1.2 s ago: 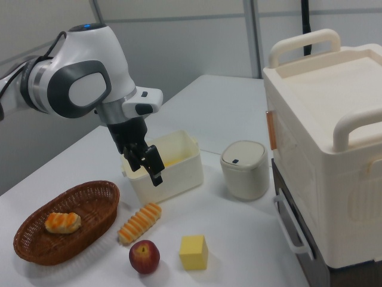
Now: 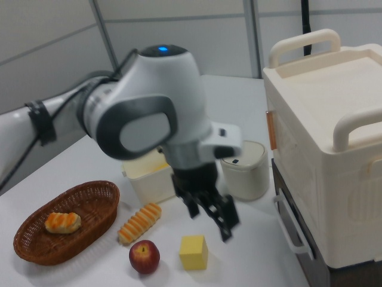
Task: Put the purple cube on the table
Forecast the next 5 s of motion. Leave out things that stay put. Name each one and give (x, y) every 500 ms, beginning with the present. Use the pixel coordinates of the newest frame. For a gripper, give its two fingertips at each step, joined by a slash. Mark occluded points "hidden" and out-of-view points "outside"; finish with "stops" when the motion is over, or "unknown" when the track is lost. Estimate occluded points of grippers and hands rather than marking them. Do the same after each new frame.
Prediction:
purple cube: hidden hidden hidden hidden hidden hidden hidden (218, 262) (224, 275) stops
gripper: (226, 237)/(197, 216) outside/(252, 279) outside outside outside outside outside/(239, 279) (218, 250)/(200, 234) (194, 205)/(173, 193) (173, 179)/(152, 169) (160, 181)/(139, 170)

